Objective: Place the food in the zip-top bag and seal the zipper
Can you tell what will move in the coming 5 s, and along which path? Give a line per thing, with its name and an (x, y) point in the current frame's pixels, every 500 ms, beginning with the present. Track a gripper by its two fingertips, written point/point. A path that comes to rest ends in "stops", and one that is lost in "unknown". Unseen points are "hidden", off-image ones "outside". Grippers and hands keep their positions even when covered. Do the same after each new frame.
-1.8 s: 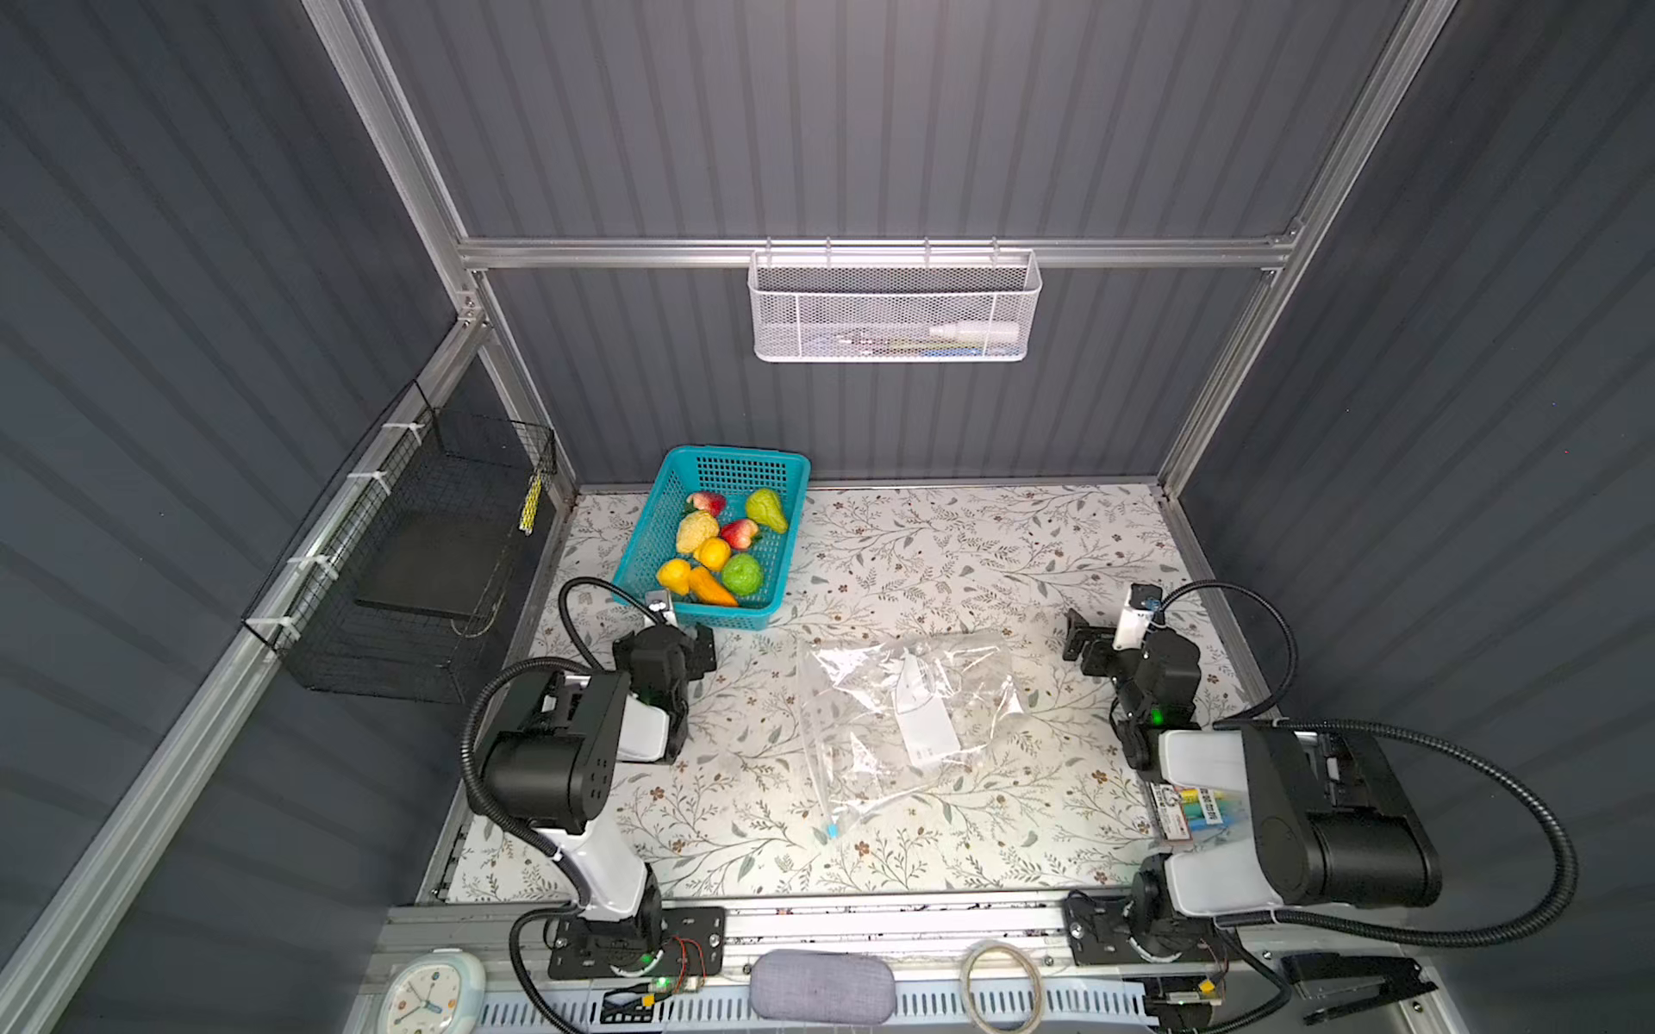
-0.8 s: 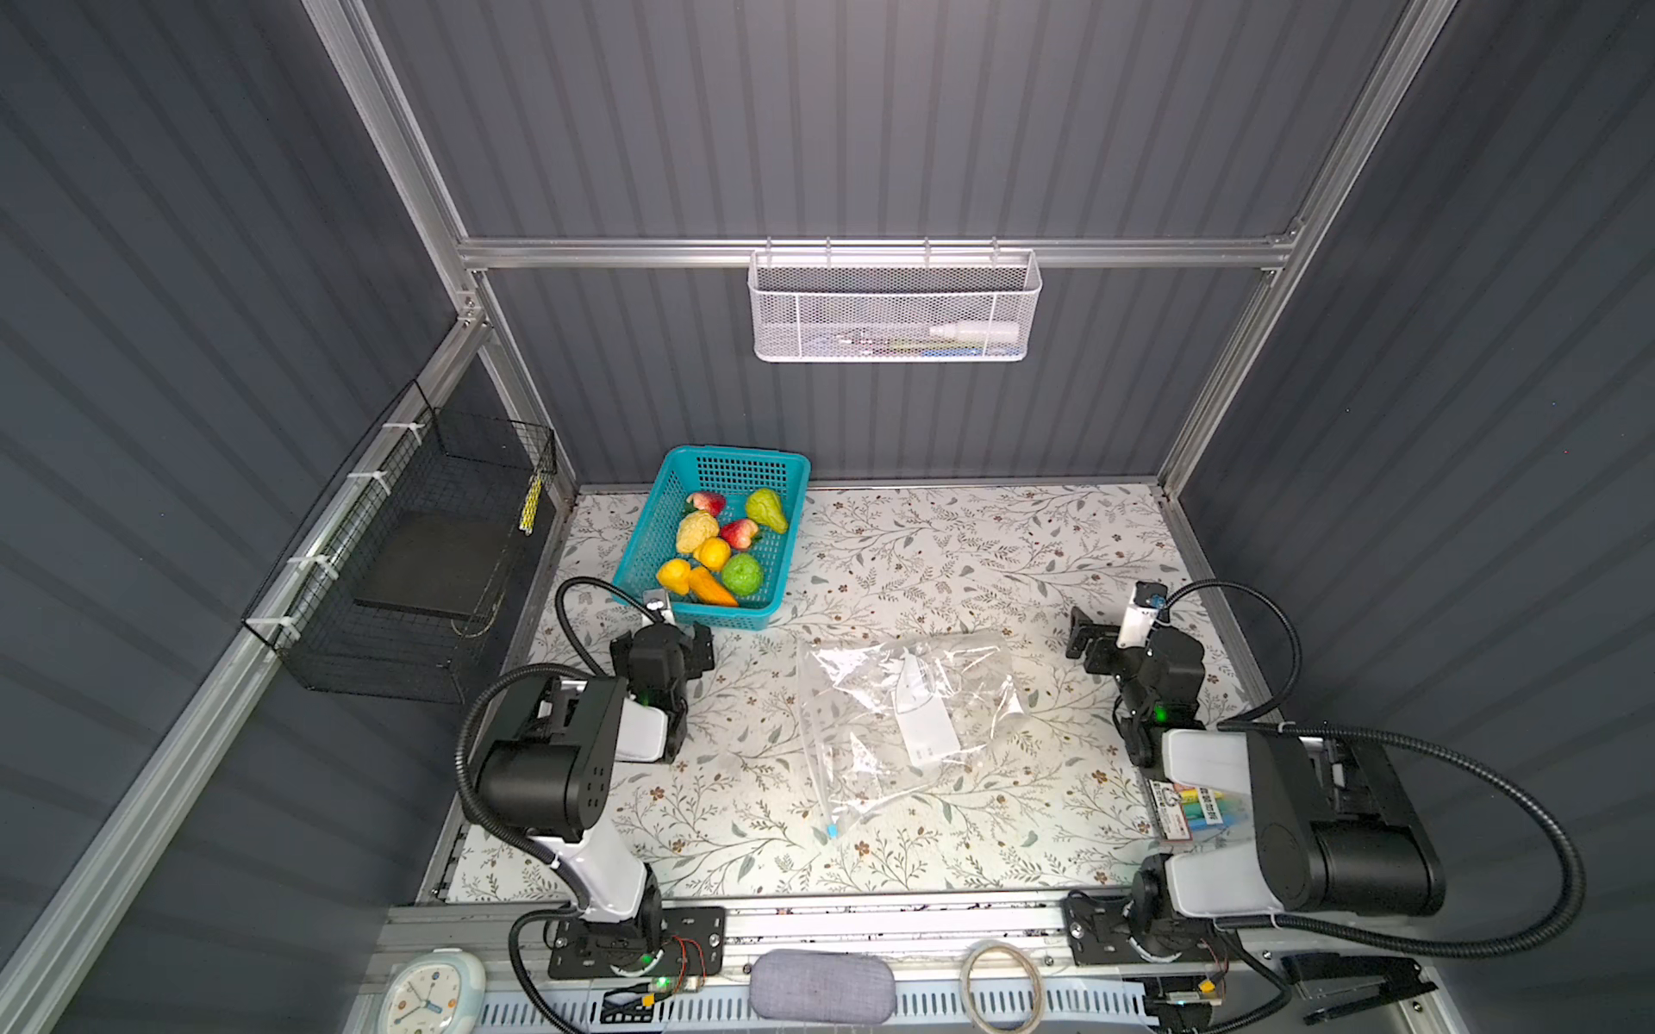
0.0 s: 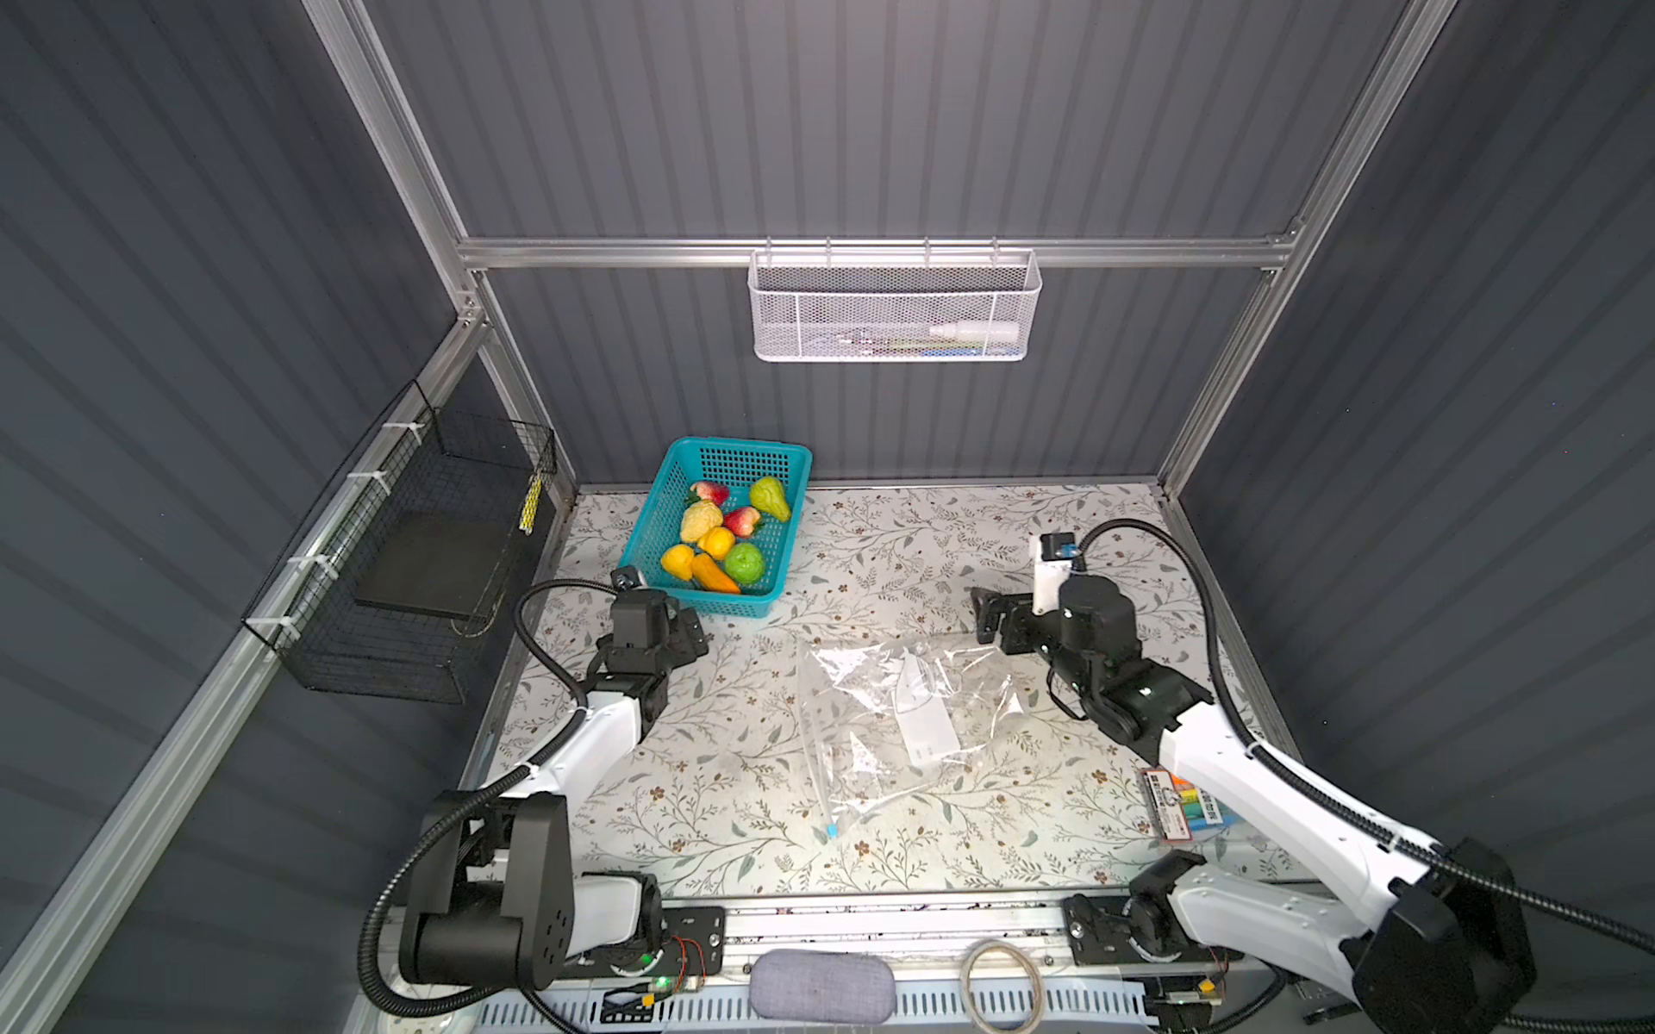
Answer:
clear zip-top bag: (905, 719) (905, 719) (905, 719) (913, 713) (939, 677) (944, 665) (948, 656) (958, 646) (969, 636) (980, 626) (988, 620)
robot's left gripper: (631, 638)/(689, 620) (742, 685)/(777, 673) (790, 707)/(799, 704) (827, 696)/(827, 696) (866, 649)/(866, 649) (863, 642)/(864, 642) (860, 645)/(860, 645) (894, 618)/(895, 618) (875, 618)/(909, 616) (758, 534)/(808, 526) (756, 570)/(802, 559)
robot's right gripper: (976, 586)/(1038, 580) (893, 633)/(952, 627) (905, 630)/(962, 631) (874, 649)/(924, 644) (870, 675)/(901, 670) (873, 676)/(899, 670) (894, 661)/(894, 661) (951, 636)/(951, 636) (940, 657)/(940, 657) (946, 624)/(946, 624) (954, 614)/(954, 614)

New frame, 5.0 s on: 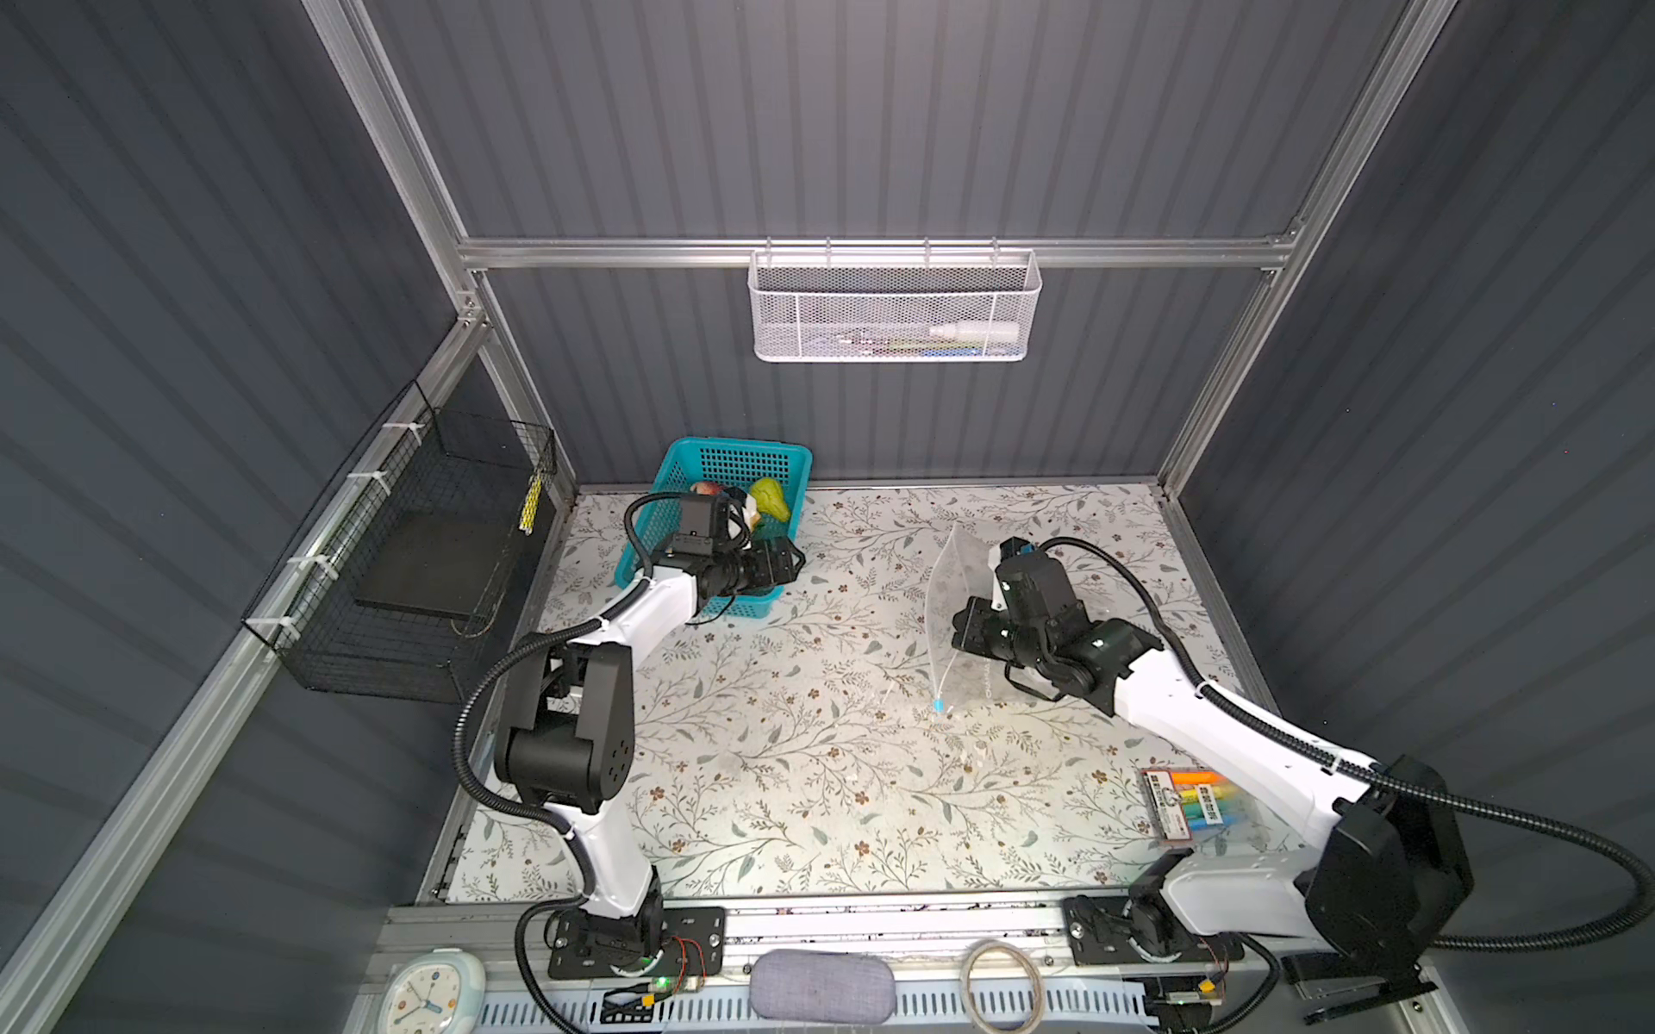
teal plastic basket: (716, 525) (737, 540) (754, 561) (770, 581) (783, 597) stops
round green fruit: hidden hidden hidden hidden (812, 638) hidden hidden (835, 579) (885, 574) (921, 576) (911, 593)
green pear: (768, 496) (778, 509) (796, 528) (813, 546) (827, 561) (827, 561) (827, 561) (827, 561) hidden hidden hidden
red fruit with green leaf: (709, 494) (716, 512) hidden hidden hidden (758, 561) (758, 561) hidden hidden (758, 561) (758, 561)
robot's left gripper: (756, 570)/(802, 559) (808, 601)/(852, 595) (854, 656)/(899, 647) (803, 609)/(861, 602) (774, 624)/(830, 616) (785, 641)/(836, 635) (799, 641)/(837, 637) (805, 608)/(842, 605) (879, 561)/(907, 557) (919, 576)/(941, 569) (896, 591)/(923, 582)

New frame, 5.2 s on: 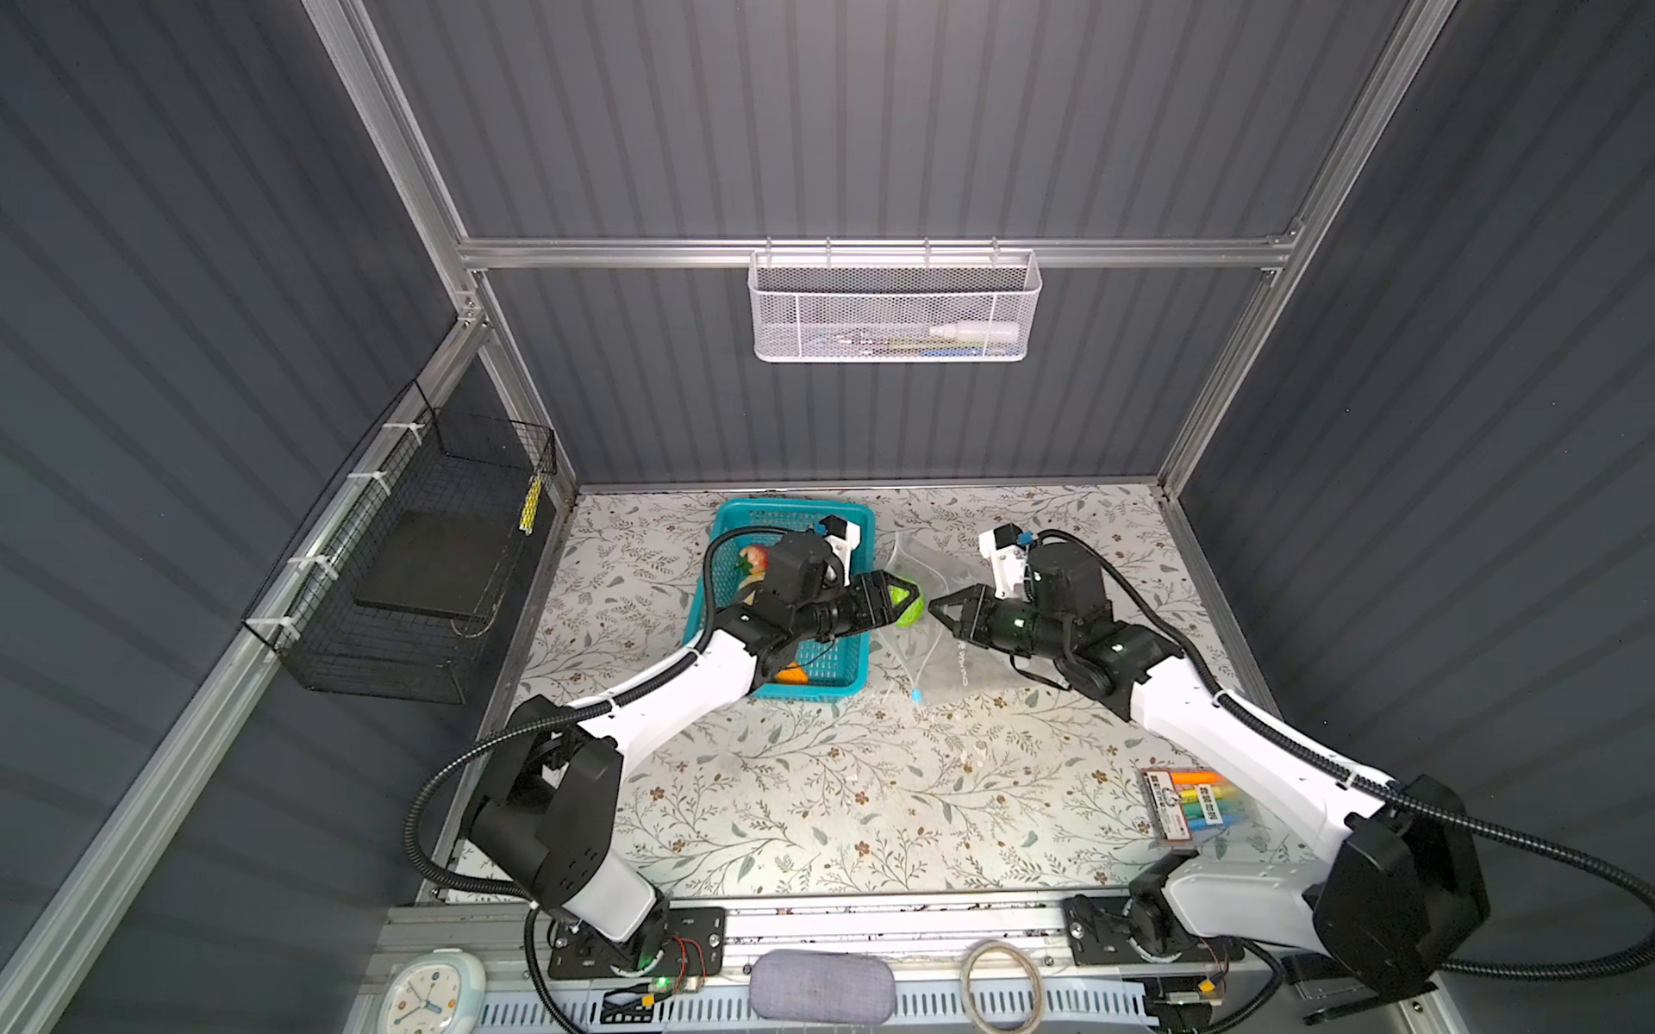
round green fruit: (902, 602) (906, 631) (938, 657) (971, 663) (981, 659) stops
small yellow lemon: hidden hidden hidden hidden (782, 618) (787, 619) (793, 621) (805, 624) (816, 626) (825, 628) hidden
robot's left gripper: (887, 603)/(917, 593) (876, 625)/(912, 618) (871, 627)/(917, 618) (858, 587)/(909, 580) (752, 578)/(806, 572) (752, 609)/(799, 605) (776, 612)/(817, 607) (809, 621)/(850, 616) (803, 621)/(847, 613) (794, 630)/(838, 626) (780, 633)/(826, 632)

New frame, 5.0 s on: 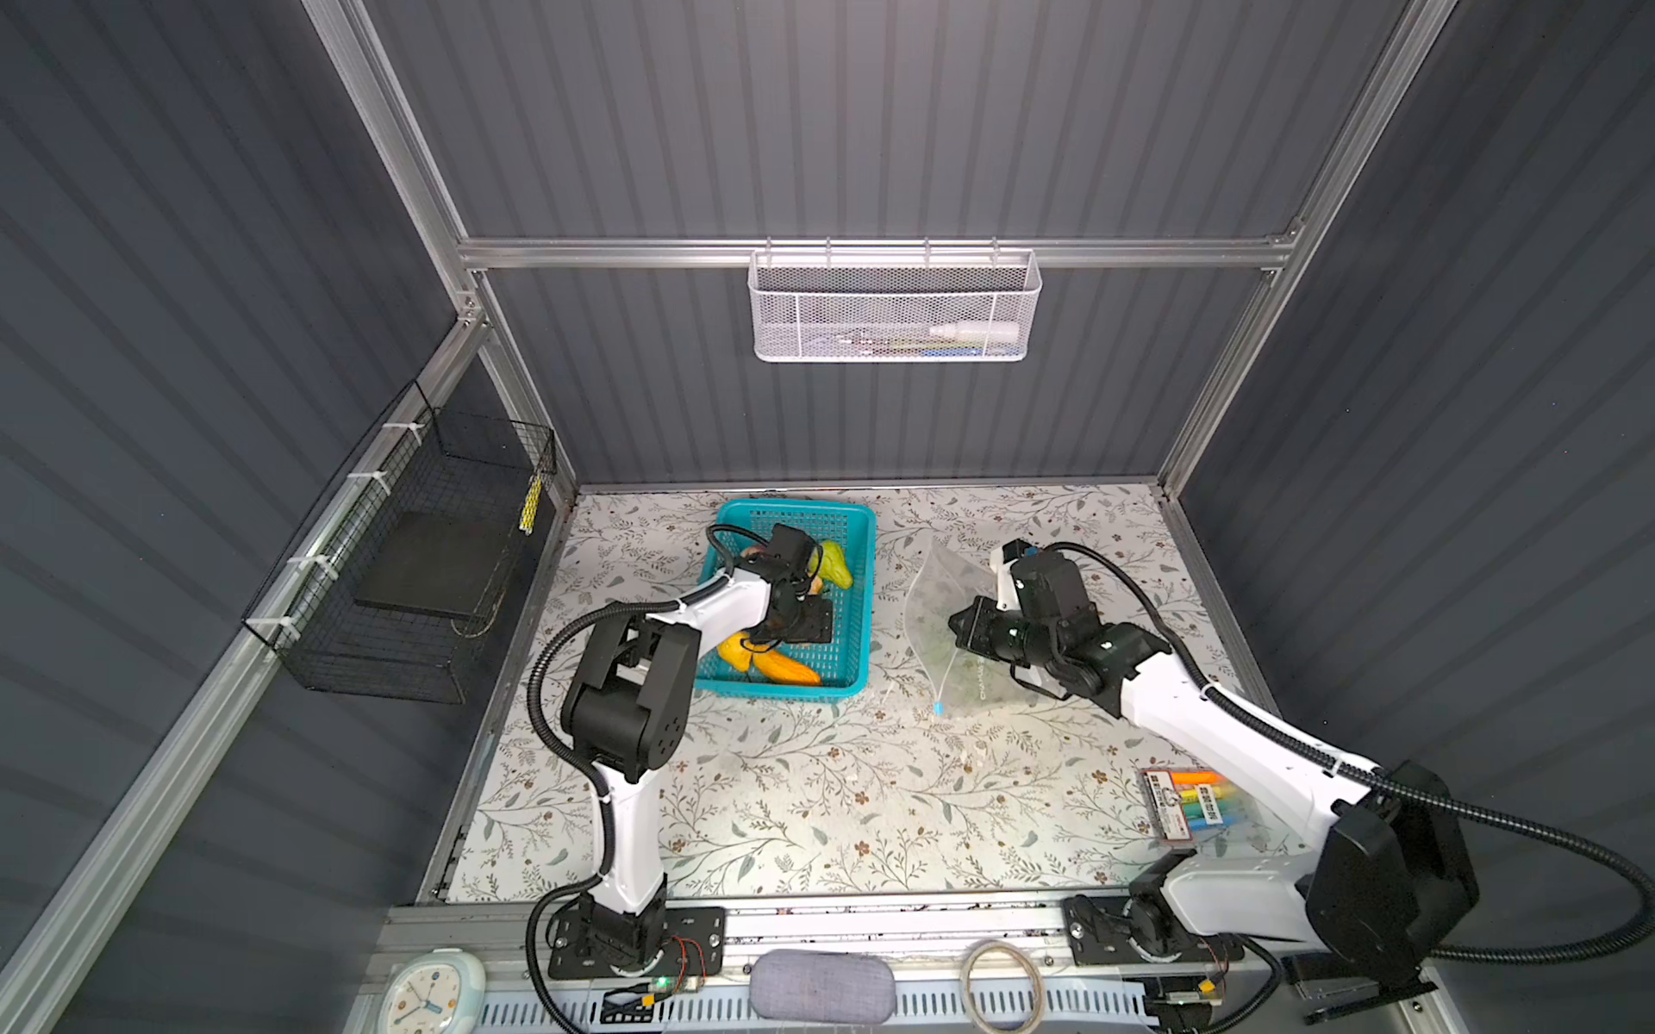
round green fruit: (988, 662) (988, 662) (988, 662) (988, 662) (970, 649) (952, 641) stops
small yellow lemon: hidden hidden hidden (809, 592) (868, 581) (905, 574) (903, 596) (917, 624) (943, 658) stops
robot's left gripper: (780, 633)/(826, 632) (787, 624)/(827, 622) (794, 624)/(823, 623) (800, 587)/(830, 585) (839, 562)/(865, 554) (891, 568)/(916, 561) (889, 605)/(918, 598) (887, 616)/(924, 615) (873, 617)/(916, 618) (827, 566)/(883, 562) (749, 570)/(807, 567)
robot's right gripper: (950, 616)/(950, 616) (950, 616)/(950, 616) (950, 616)/(950, 616) (950, 616)/(950, 616) (940, 608)/(940, 608) (926, 599)/(926, 599) (929, 596)/(929, 596) (920, 609)/(920, 609) stops

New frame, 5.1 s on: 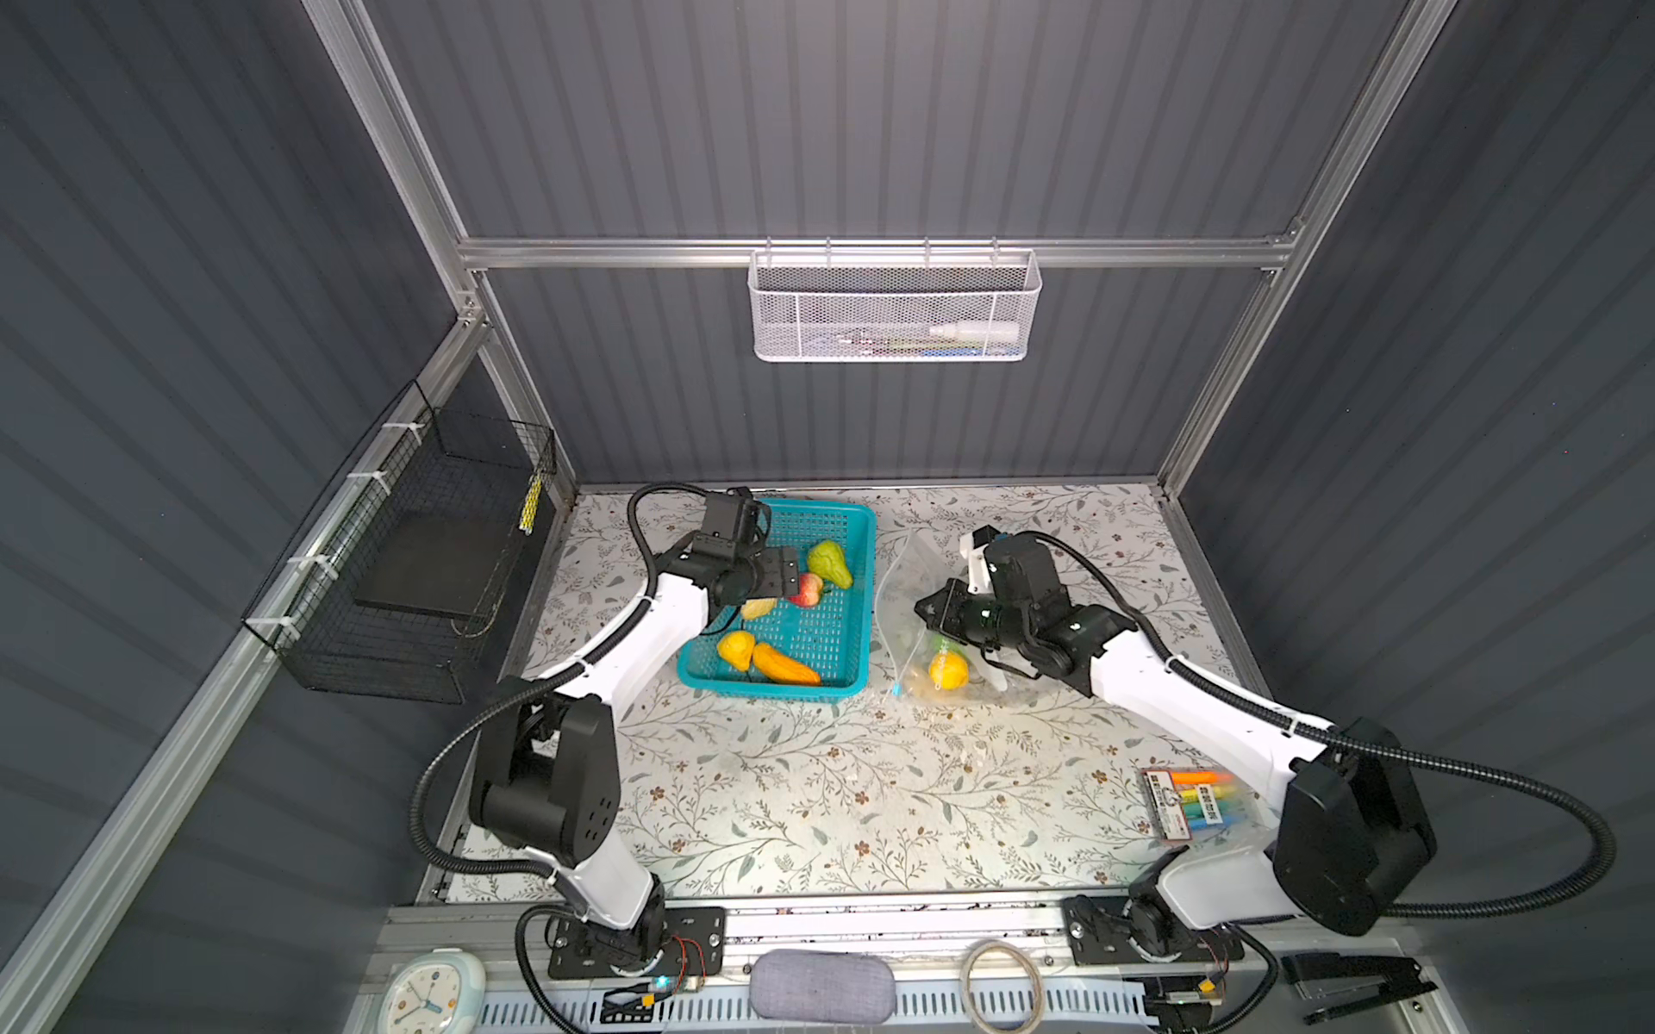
pale yellow potato: (758, 597) (758, 597) (761, 600) (763, 600) (773, 596) (811, 575) (849, 555) (879, 549) (894, 568) (889, 602) (897, 618)
robot's left gripper: (737, 574)/(794, 570) (736, 579)/(788, 570) (744, 592)/(794, 583) (750, 593)/(792, 586) (755, 588)/(788, 582) (777, 525)/(808, 518) (858, 534)/(882, 525) (873, 533)/(892, 521) (889, 562)/(909, 549) (882, 596)/(908, 586) (878, 610)/(920, 596)

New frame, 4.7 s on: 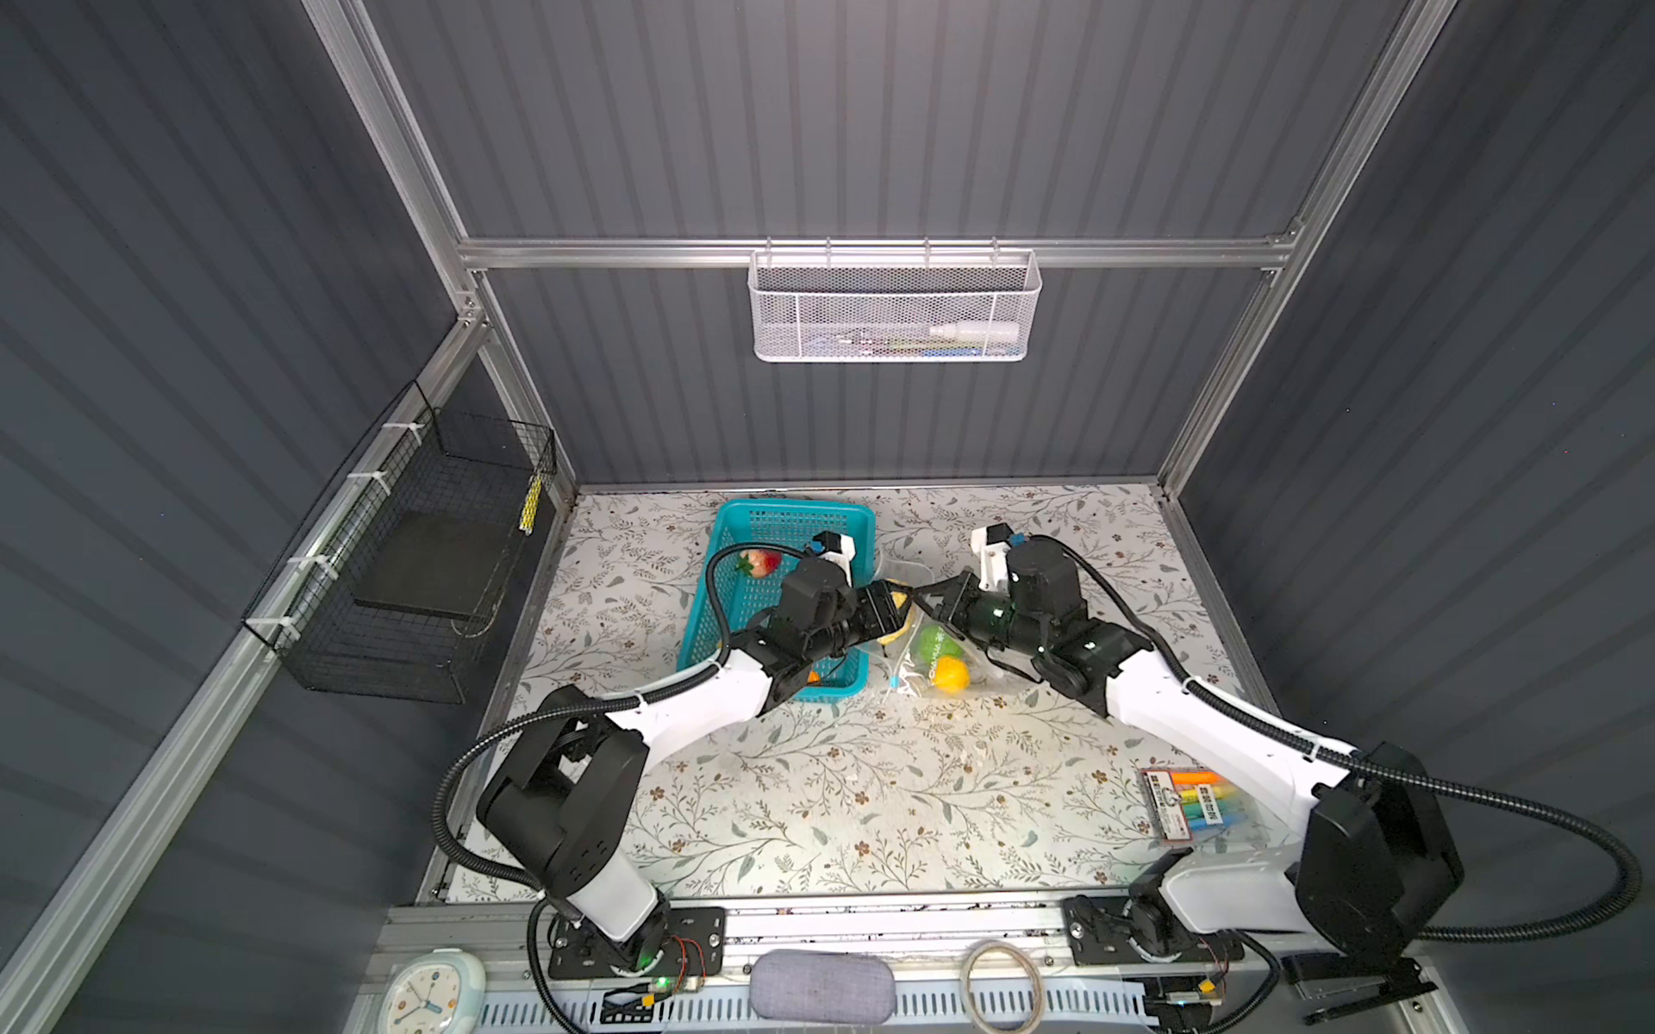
pale yellow potato: (887, 613) (903, 622) (915, 628) (915, 638) stops
yellow-orange fruit: hidden hidden hidden hidden hidden hidden hidden hidden hidden (851, 545) (884, 531)
orange carrot: (783, 667) (783, 667) (783, 667) (783, 667) (785, 671) (786, 676) (786, 677) (801, 659) (826, 629) (851, 598) (891, 577)
robot's left gripper: (883, 605)/(913, 595) (877, 607)/(923, 593) (859, 594)/(915, 583) (778, 559)/(839, 546) (755, 650)/(815, 632) (768, 671)/(825, 649) (778, 672)/(830, 654) (788, 668)/(817, 660) (784, 637)/(808, 631) (821, 577)/(844, 572) (882, 544)/(905, 542)

